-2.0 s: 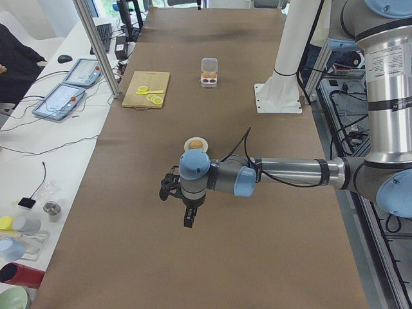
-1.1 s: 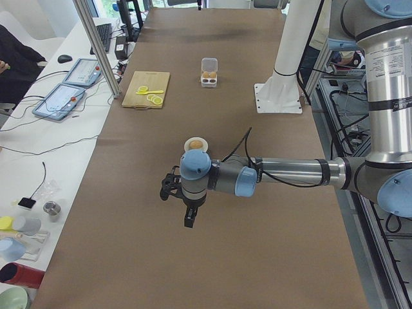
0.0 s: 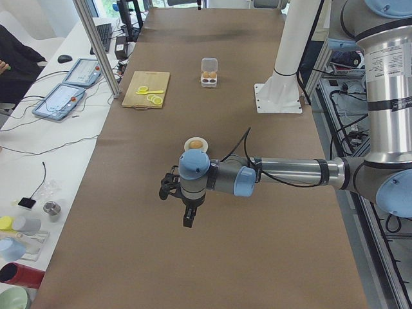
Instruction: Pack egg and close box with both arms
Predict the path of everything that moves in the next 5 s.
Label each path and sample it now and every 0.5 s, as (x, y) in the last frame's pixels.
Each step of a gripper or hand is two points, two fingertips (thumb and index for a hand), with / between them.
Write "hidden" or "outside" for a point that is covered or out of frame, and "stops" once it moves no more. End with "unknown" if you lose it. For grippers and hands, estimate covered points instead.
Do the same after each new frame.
human hand on the right: outside outside outside outside outside (42, 58)/(46, 55) (2, 52)/(4, 49) outside outside outside outside
robot's left gripper: (190, 222)/(196, 200) (186, 213)/(193, 192) (175, 199)/(183, 178) (175, 172)/(177, 152) (185, 149)/(185, 133) (193, 144)/(193, 131) (193, 144)/(194, 133) (193, 149)/(193, 138) stops

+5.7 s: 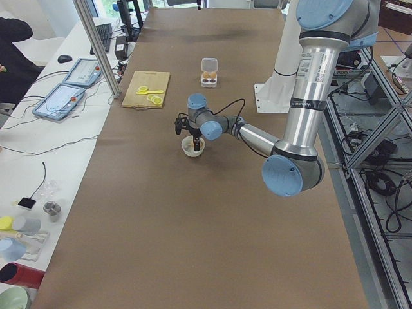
brown egg: (197, 145) (197, 146) (197, 146) (198, 146) (197, 146) (197, 146) (194, 133) (190, 119) (190, 105) (196, 90) (201, 76)
robot's left gripper: (197, 151)/(197, 140) (198, 151)/(198, 141) (198, 152)/(198, 142) (198, 152)/(198, 142) (197, 153)/(197, 144) (196, 152)/(196, 145) (197, 147)/(198, 140) (193, 133)/(193, 126) (188, 97)/(188, 90) (198, 86)/(198, 79) (200, 80)/(200, 74)

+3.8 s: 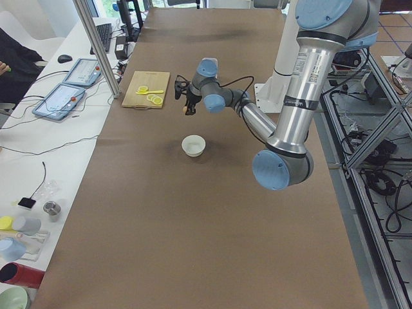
brown egg: (188, 109) (194, 95) (199, 80) (203, 72) (205, 72) (205, 74) (206, 76) (206, 77) stops
robot's left gripper: (187, 108)/(186, 101) (196, 87)/(196, 80) (200, 82)/(200, 75) (202, 77)/(202, 71) (204, 77)/(205, 70) (205, 79)/(205, 72) (205, 79)/(205, 73) (206, 81)/(207, 74) (209, 81)/(209, 72) (209, 77)/(210, 63) (198, 78)/(199, 64)

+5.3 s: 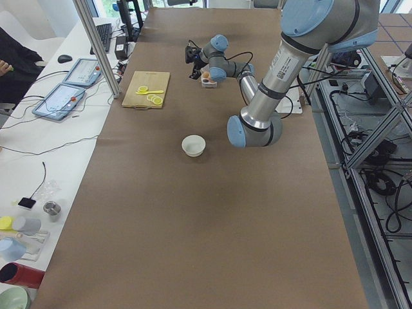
robot's left gripper: (191, 77)/(191, 63) (185, 85)/(184, 70) (183, 91)/(181, 76) (180, 100)/(178, 85) (180, 104)/(176, 89) (179, 104)/(176, 88) (179, 104)/(175, 89) (179, 106)/(176, 90) (179, 106)/(176, 91) (177, 107)/(174, 92) (177, 131)/(179, 116)
robot's right gripper: (192, 6)/(194, 3) (188, 17)/(191, 15) (194, 32)/(194, 30) (204, 45)/(204, 45) (213, 53)/(213, 53) (215, 57)/(215, 57) (214, 63)/(214, 63) (214, 70)/(214, 70) (205, 62)/(205, 62) (192, 47)/(194, 46) (185, 32)/(187, 30)

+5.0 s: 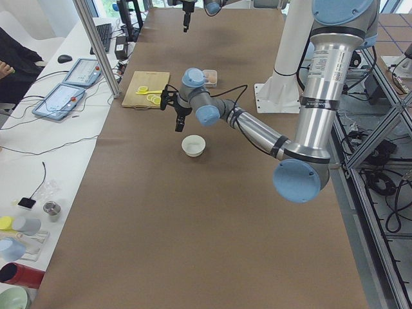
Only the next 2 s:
robot's left gripper: (177, 129)/(179, 114) (179, 168)/(183, 151) (179, 189)/(184, 171) (182, 201)/(183, 180) (185, 208)/(188, 186)
robot's right gripper: (186, 33)/(187, 31) (187, 18)/(186, 11) (199, 10)/(199, 4) (205, 7)/(206, 2) (206, 7)/(207, 2)

